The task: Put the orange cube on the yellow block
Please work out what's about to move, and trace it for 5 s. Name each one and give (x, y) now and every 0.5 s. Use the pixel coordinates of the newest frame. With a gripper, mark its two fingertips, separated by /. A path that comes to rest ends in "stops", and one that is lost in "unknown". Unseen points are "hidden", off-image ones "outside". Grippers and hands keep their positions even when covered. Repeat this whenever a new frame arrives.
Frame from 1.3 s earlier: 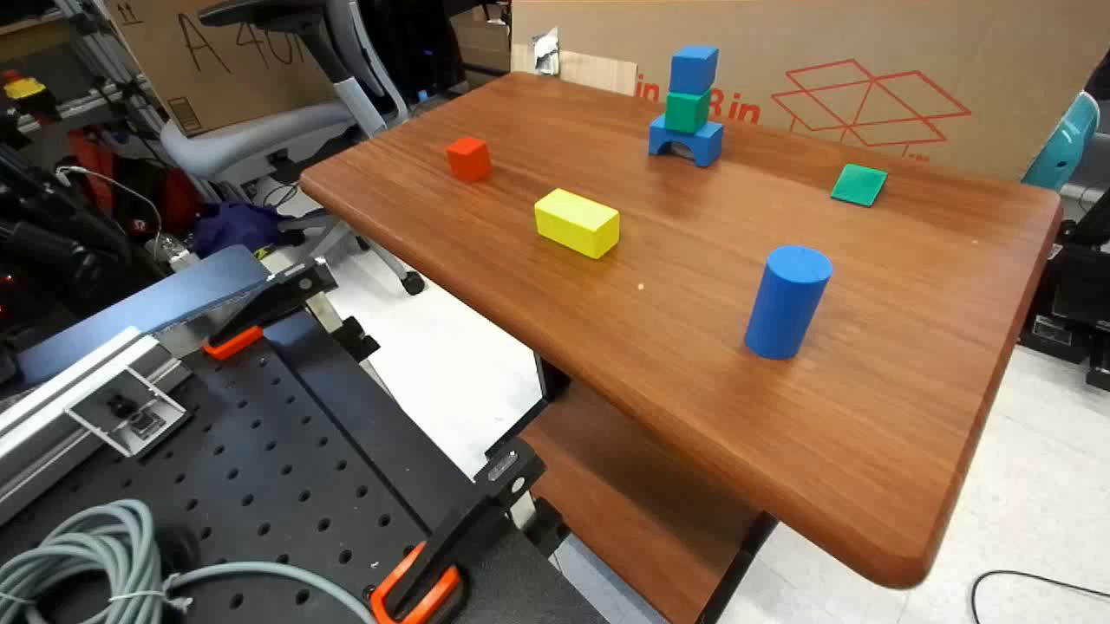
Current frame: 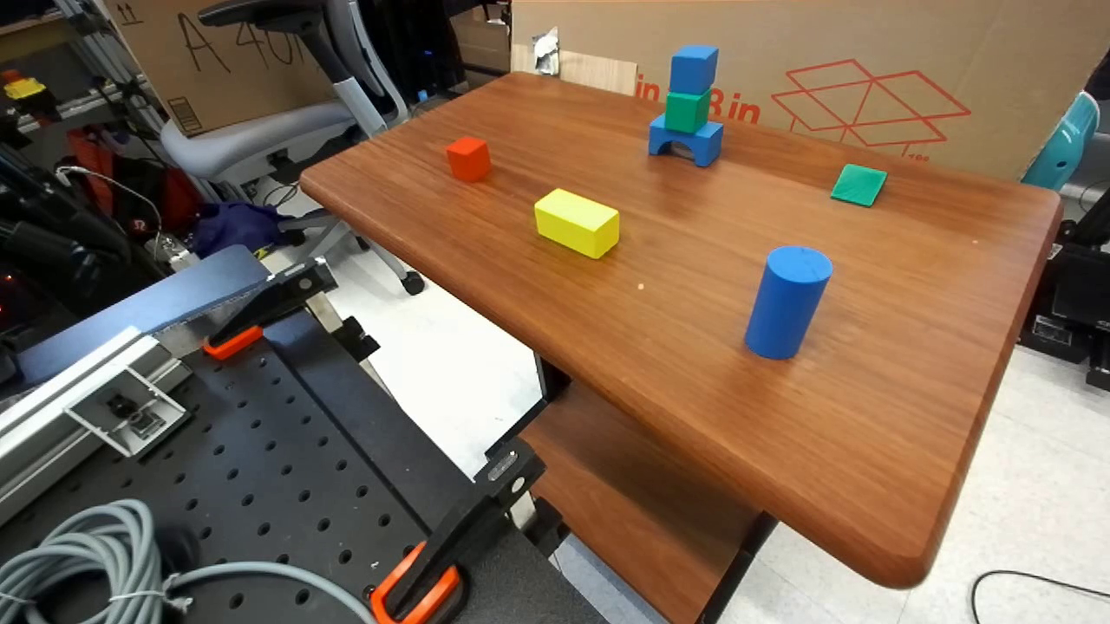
orange cube: (468, 159) (468, 159) (468, 159) (468, 159) (468, 159) (468, 159) (468, 159) (467, 159) (471, 141) (488, 97) (531, 60)
gripper: outside outside outside (492, 11)/outside (525, 92)/(464, 65) (520, 142)/(463, 114) (517, 158)/(460, 136) (501, 162)/(462, 148) (496, 154)/(477, 147) (493, 96)/(473, 88) (556, 69)/(534, 60)

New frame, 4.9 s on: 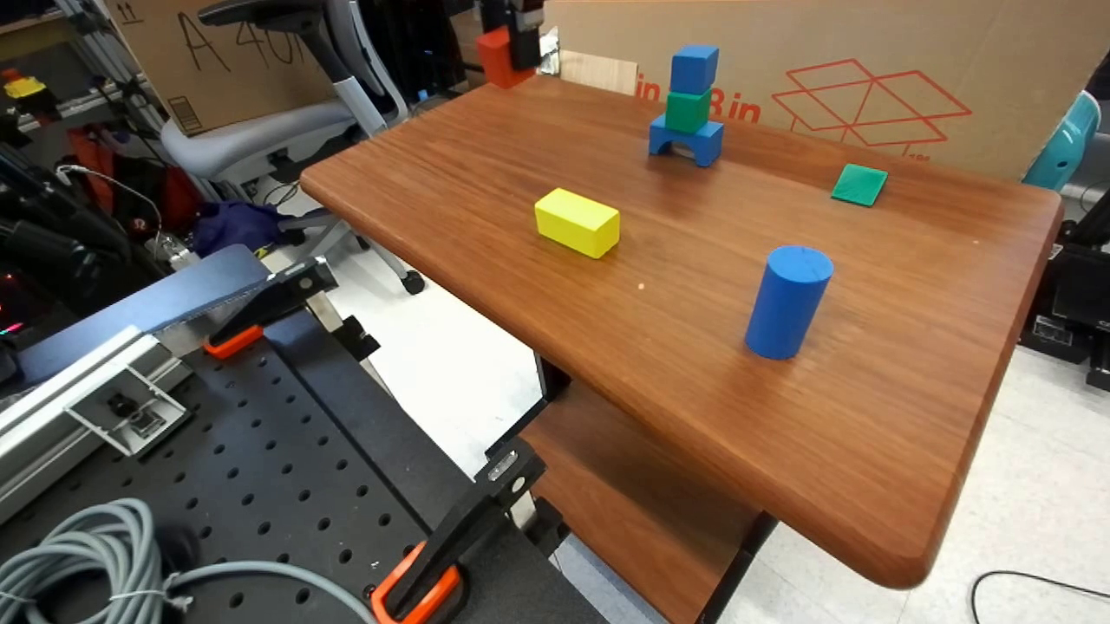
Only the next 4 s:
orange cube: (506, 57) (553, 91) (566, 128) (578, 150) (586, 166) (585, 186) stops
gripper: (531, 68)/(510, 59) (585, 103)/(561, 92) (581, 150)/(557, 138) (608, 154)/(581, 143) (611, 180)/(583, 169) (608, 197)/(580, 185) (606, 193)/(577, 181) (620, 186)/(549, 160) (608, 82)/(528, 64)

